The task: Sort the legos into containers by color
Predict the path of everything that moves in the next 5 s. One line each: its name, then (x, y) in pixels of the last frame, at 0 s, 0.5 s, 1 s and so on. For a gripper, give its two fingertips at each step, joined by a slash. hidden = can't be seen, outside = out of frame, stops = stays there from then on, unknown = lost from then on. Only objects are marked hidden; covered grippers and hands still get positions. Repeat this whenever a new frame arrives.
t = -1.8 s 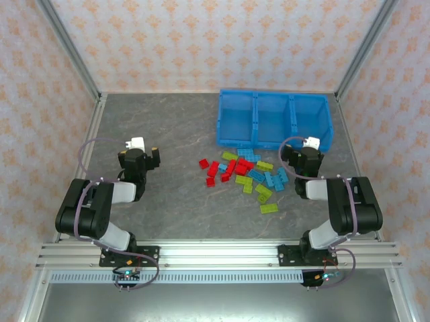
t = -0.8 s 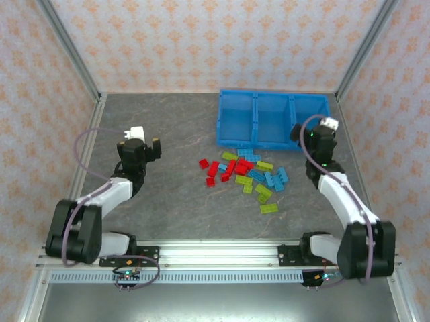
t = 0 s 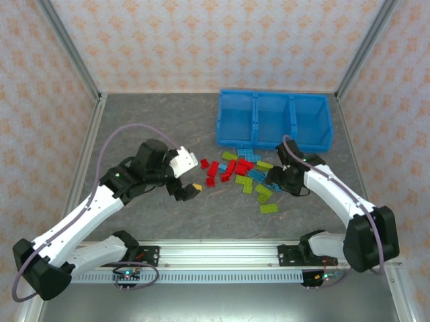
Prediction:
long blue lego brick: (269, 179) (269, 179) hidden hidden hidden (308, 130) hidden hidden hidden hidden hidden
small red lego brick: (204, 164) (204, 164) (204, 164) (204, 164) (204, 164) (204, 164) hidden (204, 163) (207, 160) hidden (228, 129)
robot's left gripper: (188, 162)/(200, 186) (187, 167)/(198, 191) (186, 166)/(197, 190) (186, 166)/(198, 190) (185, 164)/(198, 188) (180, 156)/(198, 174) (190, 159)/(208, 159) (194, 165)/(208, 161) (196, 166)/(202, 165) (235, 114)/(242, 114) (231, 111)/(242, 111)
robot's right gripper: (271, 182)/(288, 189) (268, 182)/(278, 184) (264, 182)/(270, 183) (272, 164)/(276, 165) (312, 117)/(316, 118) (311, 117)/(320, 123) (275, 158)/(287, 165) (273, 166)/(289, 175) (273, 166)/(289, 175) (278, 159)/(294, 169) (282, 160)/(298, 170)

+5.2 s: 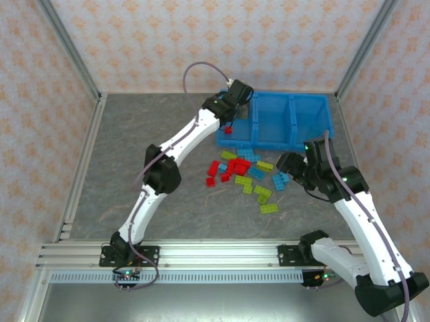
long green lego brick: (265, 166) (264, 166) (264, 166) (265, 153) (268, 132) (270, 115) stops
robot's left gripper: (231, 107)/(243, 108) (192, 118)/(211, 125) (174, 152)/(192, 174) (174, 148)/(192, 172) (174, 148)/(192, 171) (175, 150)/(192, 173) (178, 152)/(195, 176) (182, 155)/(197, 178) stops
robot's right gripper: (282, 163)/(298, 174) (268, 161)/(285, 170) (256, 161)/(276, 167) (259, 163)/(272, 166) (271, 117)/(282, 124) (267, 104)/(282, 113) (291, 152)/(310, 163) (276, 175)/(296, 184) (279, 173)/(289, 177) (295, 151)/(298, 152) (321, 104)/(323, 105)

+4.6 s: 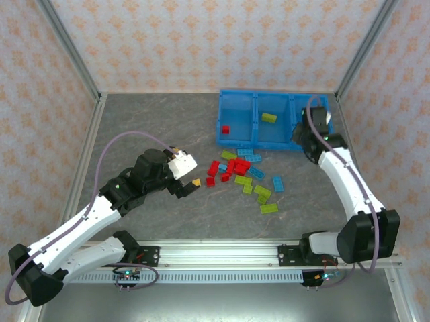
small red lego brick: (210, 182) (210, 182) (210, 182) (210, 182) (210, 182) hidden hidden (235, 123) hidden (234, 121) (234, 121)
robot's left gripper: (182, 155)/(198, 179) (182, 154)/(197, 178) (175, 145)/(195, 164) (189, 156)/(208, 158) (202, 177)/(217, 177) (205, 181)/(212, 181) (227, 125)/(234, 125) (230, 110)/(241, 112) (217, 124)/(231, 128) (186, 152)/(204, 176) (194, 178)/(200, 207)
robot's right gripper: (302, 134)/(305, 136) (317, 108)/(320, 109) (311, 115)/(320, 120) (268, 142)/(281, 147) (261, 160)/(278, 167) (262, 160)/(279, 167) (268, 155)/(286, 163) (275, 156)/(292, 165) (275, 177)/(294, 187) (257, 204)/(281, 208) (259, 208)/(276, 209)

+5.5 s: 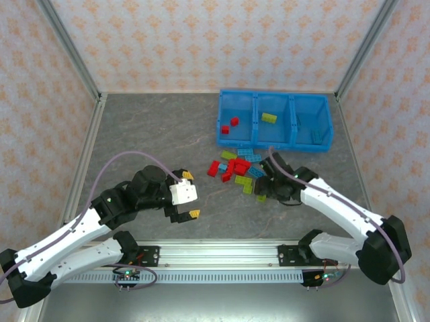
long green lego brick: hidden (291, 160) hidden (343, 182) (342, 181) (340, 179) (339, 177) (309, 150) (278, 130) (268, 128) (267, 128)
robot's left gripper: (193, 180)/(199, 209) (189, 168)/(200, 195) (187, 166)/(200, 193) (189, 168)/(201, 194) (191, 169)/(203, 195) (191, 169)/(203, 195) (191, 168)/(202, 194) (189, 166)/(202, 192) (182, 159)/(199, 181) (180, 156)/(197, 179) (188, 162)/(202, 186)
robot's right gripper: (260, 189)/(274, 192) (273, 123)/(284, 129) (278, 132)/(294, 142) (326, 161)/(342, 180) (333, 168)/(349, 184) (332, 168)/(348, 182) (339, 174)/(342, 176) (317, 150)/(318, 151) (273, 124)/(275, 124) (275, 122)/(285, 124) (278, 181)/(295, 187)

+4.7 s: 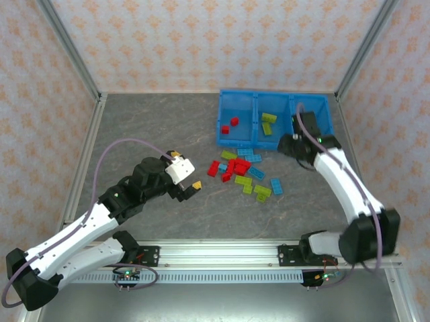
long blue lego brick: (276, 186) (276, 186) hidden hidden (305, 135) hidden (305, 138) stops
long red lego brick: (213, 168) (213, 168) (213, 168) (213, 168) (213, 168) (213, 168) hidden hidden hidden (232, 117) (235, 127)
robot's left gripper: (182, 158)/(199, 181) (188, 163)/(201, 187) (187, 164)/(200, 189) (187, 164)/(200, 188) (185, 162)/(199, 186) (189, 149)/(210, 162) (201, 167)/(215, 172) (207, 169)/(216, 173) (205, 165)/(212, 167) (227, 118)/(234, 120) (225, 110)/(236, 113)
robot's right gripper: (283, 146)/(293, 149) (272, 184)/(288, 190) (279, 185)/(284, 187) (317, 126)/(322, 129) (309, 118)/(319, 124) (276, 143)/(289, 151) (249, 166)/(264, 172) (250, 165)/(265, 173) (253, 164)/(267, 172) (259, 160)/(274, 169) (264, 165)/(281, 175)

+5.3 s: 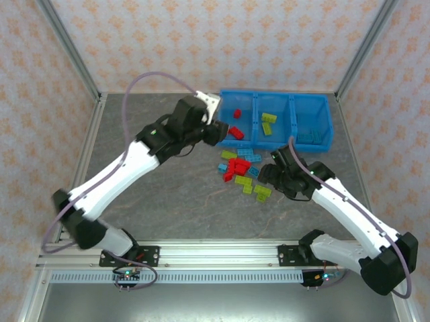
small green lego brick: (261, 198) (261, 198) (261, 197) hidden hidden hidden (277, 127) (277, 127) (277, 127) hidden (277, 127)
robot's left gripper: (211, 120)/(224, 125) (194, 165)/(206, 188) (197, 177)/(203, 202) (187, 163)/(199, 189) (184, 160)/(198, 185) (182, 160)/(196, 186) (184, 161)/(197, 187) stops
robot's right gripper: (264, 177)/(282, 185) (254, 192)/(271, 199) (263, 196)/(269, 199) (278, 138)/(284, 142) (267, 117)/(276, 122) (269, 143)/(285, 150) (257, 186)/(279, 192) (254, 184)/(273, 190) (258, 185)/(270, 188) (273, 148)/(285, 154) (255, 183)/(270, 183)

